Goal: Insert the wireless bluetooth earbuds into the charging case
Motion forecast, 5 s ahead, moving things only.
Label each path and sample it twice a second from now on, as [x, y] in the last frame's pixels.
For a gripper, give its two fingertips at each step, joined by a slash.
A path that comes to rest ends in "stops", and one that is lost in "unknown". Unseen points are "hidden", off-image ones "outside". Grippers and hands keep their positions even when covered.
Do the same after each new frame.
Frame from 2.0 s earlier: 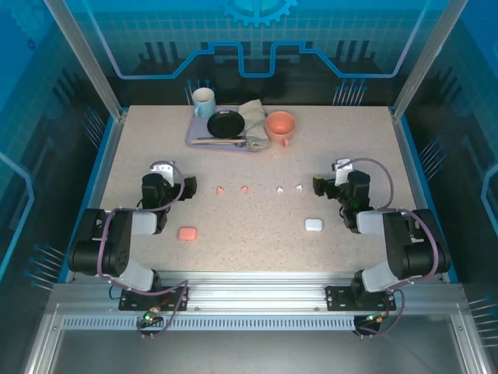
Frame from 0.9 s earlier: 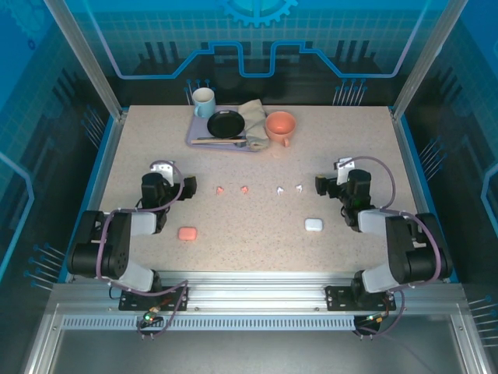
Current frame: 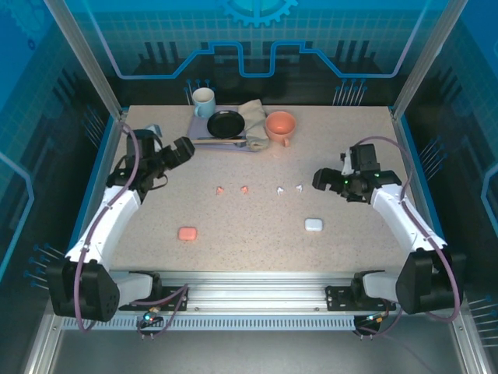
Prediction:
white charging case: [314, 225] [314, 225] [314, 225] [314, 225] [314, 225] [314, 225] [311, 226] [306, 227] [291, 207] [270, 185] [262, 174]
robot's left gripper: [166, 158]/[188, 146] [201, 175]/[223, 164] [216, 183]/[240, 174] [219, 184]/[242, 175] [224, 184]/[248, 175] [226, 183]/[250, 175] [226, 183]/[250, 175] [226, 183]/[250, 175] [222, 197]/[244, 188] [232, 191]/[250, 184] [245, 190]/[258, 185]
robot's right gripper: [317, 182]/[342, 190] [303, 210]/[331, 213] [300, 219]/[328, 220] [300, 221]/[326, 222] [300, 220]/[325, 223] [301, 220]/[324, 224] [301, 222]/[322, 225] [299, 224]/[316, 226] [286, 205]/[301, 210] [266, 177]/[278, 187] [258, 165]/[268, 177]

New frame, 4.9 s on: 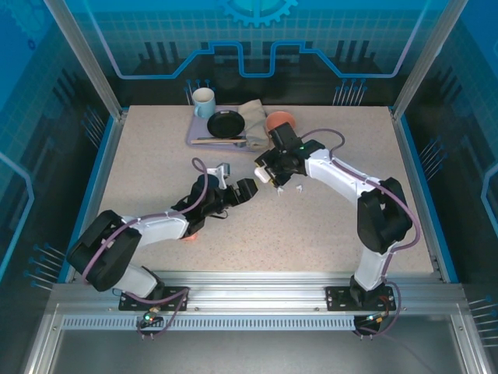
white charging case: [262, 175] [259, 173] [258, 174] [258, 174] [259, 171] [259, 167] [260, 164] stops
robot's left gripper: [242, 191]/[257, 185] [251, 181]/[261, 177] [252, 177]/[261, 173] [254, 177]/[261, 174] [256, 175]/[260, 173] [261, 173]/[264, 172] [256, 162]/[258, 162] [259, 168]/[262, 168] [257, 169]/[260, 169] [258, 165]/[260, 165] [259, 165]/[261, 165]
robot's right gripper: [260, 167]/[269, 179] [255, 166]/[264, 178] [255, 167]/[264, 180] [255, 167]/[264, 180] [255, 166]/[264, 178] [274, 142]/[286, 161] [289, 159]/[301, 164] [267, 164]/[276, 165] [271, 164]/[278, 165] [284, 164]/[293, 166] [283, 161]/[298, 166]

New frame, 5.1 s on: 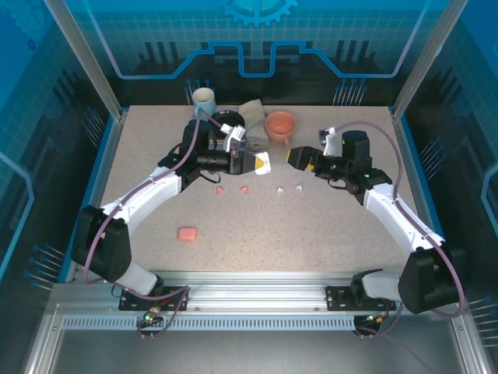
white charging case: [262, 163] [264, 159] [267, 160] [270, 161] [270, 161] [274, 155] [263, 166] [254, 175] stops
robot's left gripper: [259, 164]/[261, 164] [262, 160]/[263, 160] [265, 162]/[267, 162] [268, 162]/[270, 162] [269, 162]/[271, 162] [257, 156]/[268, 157] [243, 157]/[254, 159] [245, 171]/[251, 171] [247, 176]/[251, 176] [250, 177]/[253, 176] [251, 177]/[253, 177]
robot's right gripper: [287, 156]/[303, 163] [287, 163]/[294, 166] [278, 167]/[283, 168] [275, 165]/[278, 166] [276, 165]/[276, 165] [283, 156]/[283, 156] [273, 165]/[273, 165] [261, 172]/[261, 172] stops

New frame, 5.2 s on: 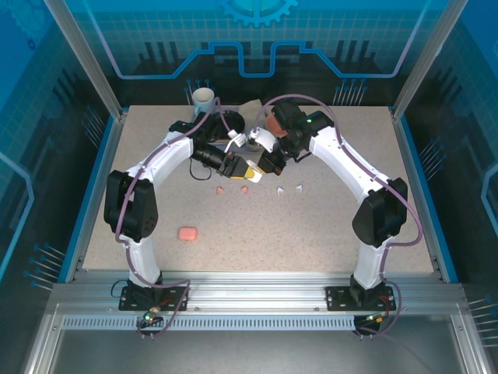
robot's right gripper: [260, 168]/[260, 168] [270, 156]/[278, 148] [287, 162]/[308, 159] [288, 180]/[308, 185] [274, 179]/[292, 186] [275, 183]/[288, 187] [274, 185]/[287, 189] [276, 188]/[287, 191] stops

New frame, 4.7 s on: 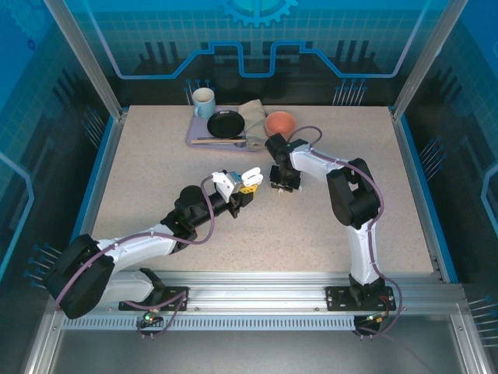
white charging case: [252, 178] [252, 178] [252, 178] [253, 178] [253, 178] [252, 178] [252, 178] [252, 177] [252, 176] [257, 165] [263, 151]
robot's left gripper: [252, 181]/[256, 185] [252, 182]/[256, 186] [253, 180]/[256, 185] [253, 180]/[256, 185] [253, 180]/[256, 185] [253, 180]/[256, 185] [252, 181]/[256, 185] [252, 180]/[256, 184] [252, 179]/[256, 184] [257, 176]/[261, 180] [267, 151]/[271, 155]
robot's right gripper: [279, 188]/[284, 190] [277, 188]/[284, 190] [275, 188]/[284, 190] [276, 189]/[284, 190] [277, 189]/[284, 190] [278, 191]/[283, 192] [280, 193]/[285, 195] [280, 183]/[285, 184] [284, 164]/[290, 166] [288, 136]/[294, 138] [281, 127]/[288, 127]

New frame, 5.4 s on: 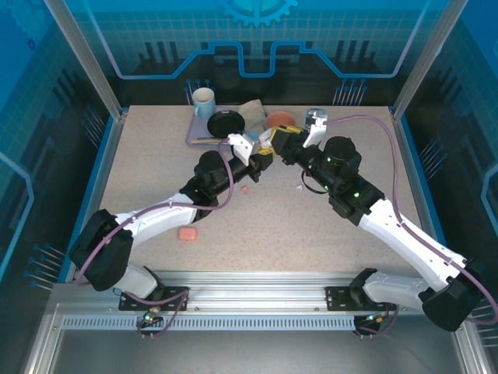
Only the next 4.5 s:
white charging case: [268, 140] [268, 138] [268, 137] [268, 136] [268, 137] [268, 138] [268, 139] [268, 139] [269, 142] [269, 157]
robot's left gripper: [270, 143]/[274, 147] [271, 141]/[275, 145] [270, 141]/[275, 145] [270, 141]/[274, 144] [270, 141]/[275, 145] [270, 142]/[274, 145] [270, 143]/[275, 147] [270, 143]/[275, 147] [270, 146]/[274, 150] [269, 160]/[272, 164]
robot's right gripper: [274, 129]/[281, 128] [270, 128]/[276, 128] [268, 131]/[274, 130] [268, 134]/[274, 134] [266, 134]/[272, 134] [265, 136]/[271, 136] [265, 139]/[272, 138] [261, 139]/[275, 138] [265, 134]/[281, 136] [285, 131]/[300, 137]

